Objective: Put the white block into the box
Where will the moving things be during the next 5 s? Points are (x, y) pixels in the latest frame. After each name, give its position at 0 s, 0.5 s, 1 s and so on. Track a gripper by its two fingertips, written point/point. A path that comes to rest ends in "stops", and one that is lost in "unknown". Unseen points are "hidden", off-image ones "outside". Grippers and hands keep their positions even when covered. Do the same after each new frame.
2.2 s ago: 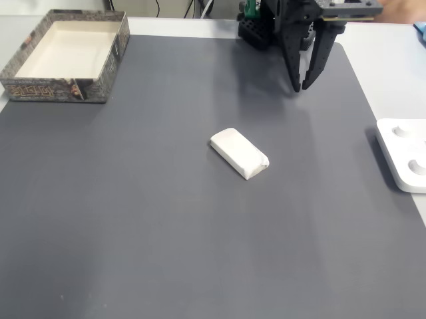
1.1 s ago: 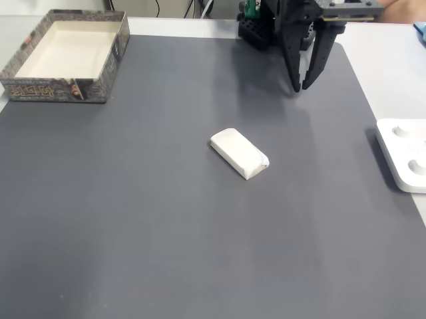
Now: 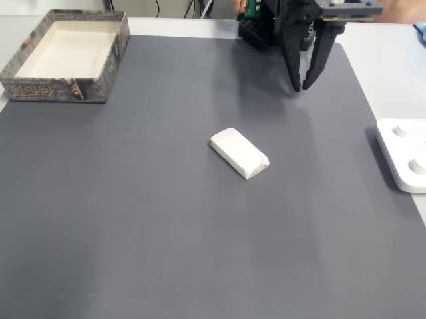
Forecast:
black robot gripper: (297, 91)/(304, 88) (279, 83)/(286, 82) (258, 89)/(265, 87) (238, 94)/(245, 93) (233, 108)/(239, 106) (238, 127)/(244, 125) (239, 130)/(245, 125) (237, 129)/(244, 123) (234, 129)/(241, 123) (231, 129)/(238, 123) (230, 129)/(248, 115)

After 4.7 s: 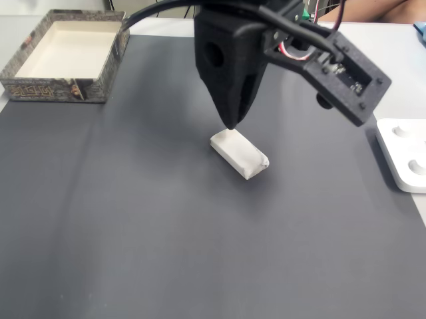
black robot gripper: (230, 129)/(237, 123) (229, 130)/(256, 110) (227, 135)/(261, 113) (220, 148)/(262, 124) (216, 154)/(255, 129) (216, 154)/(252, 131) (218, 154)/(253, 131) (220, 156)/(252, 135) (223, 161)/(252, 140) (224, 160)/(249, 140) (227, 153)/(248, 135)

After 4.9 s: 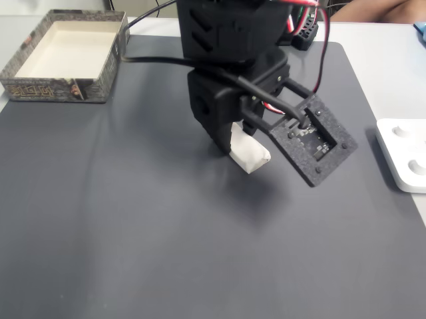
white block: (242, 148) (241, 145) (235, 111) (198, 67) (136, 31) (73, 3) (73, 24) (72, 44) (70, 53) (69, 58) (67, 57)
black robot gripper: (227, 154)/(248, 136) (225, 149)/(249, 132) (214, 112)/(243, 98) (176, 67)/(209, 60) (121, 28)/(154, 32) (61, 0)/(94, 7) (60, 20)/(91, 26) (59, 40)/(88, 44) (58, 50)/(86, 53) (56, 54)/(84, 58) (54, 55)/(83, 58)

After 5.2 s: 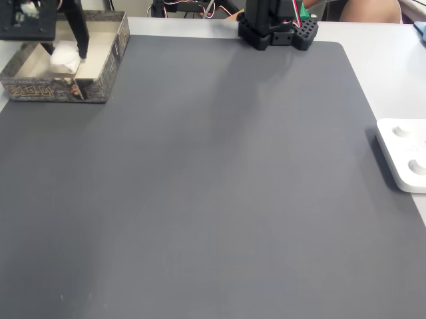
black robot gripper: (53, 55)/(83, 58) (50, 58)/(97, 59) (48, 30)/(94, 35) outside (150, 5)/(180, 10) outside outside (295, 71)/(303, 69) (293, 80)/(301, 78) (291, 90)/(298, 88) (288, 91)/(295, 89)

